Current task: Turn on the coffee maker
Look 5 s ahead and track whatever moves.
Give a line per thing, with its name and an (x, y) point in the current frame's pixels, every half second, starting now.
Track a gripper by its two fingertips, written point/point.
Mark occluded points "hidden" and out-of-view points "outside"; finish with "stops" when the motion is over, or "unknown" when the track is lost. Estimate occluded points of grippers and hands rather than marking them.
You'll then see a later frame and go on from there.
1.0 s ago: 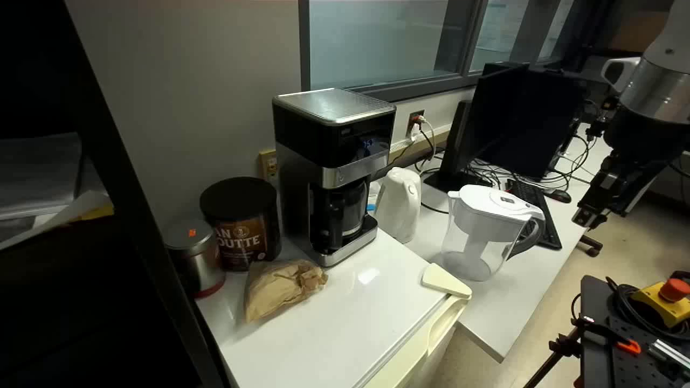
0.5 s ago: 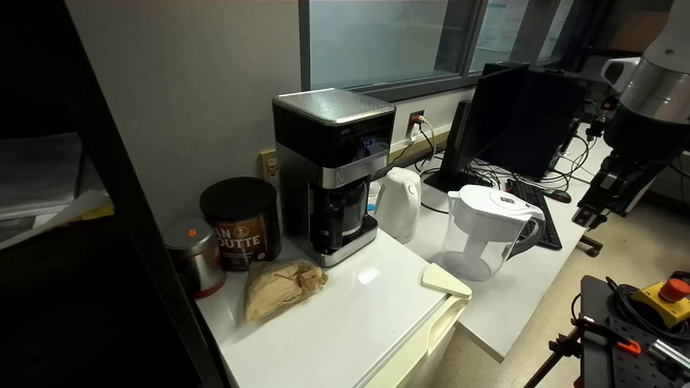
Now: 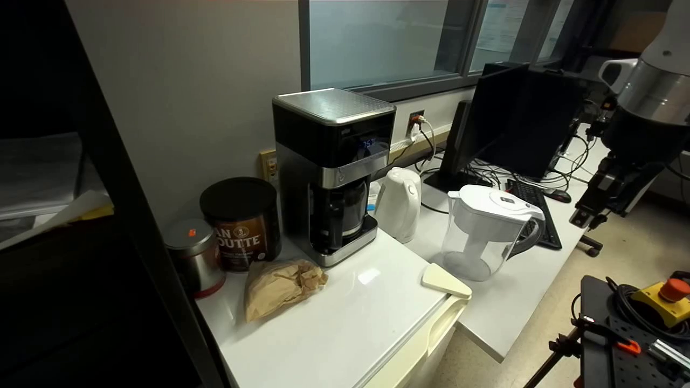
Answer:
gripper: (600, 194)/(575, 222) (550, 194)/(533, 226) (496, 192)/(490, 218) (452, 202)/(451, 207) (416, 202)/(416, 203) (385, 199)/(384, 200) (364, 194)/(364, 195) (346, 191)/(345, 191) (341, 187)/(341, 187) stops

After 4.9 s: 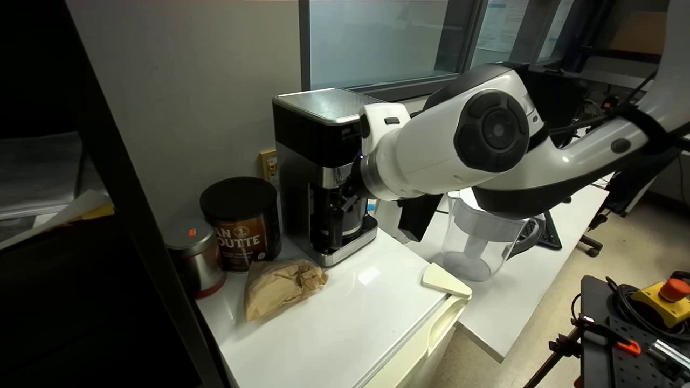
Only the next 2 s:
gripper: (341, 187)/(341, 187) (341, 186)/(341, 187) (342, 183)/(342, 183) (343, 181)/(342, 182) (356, 175)/(356, 175)

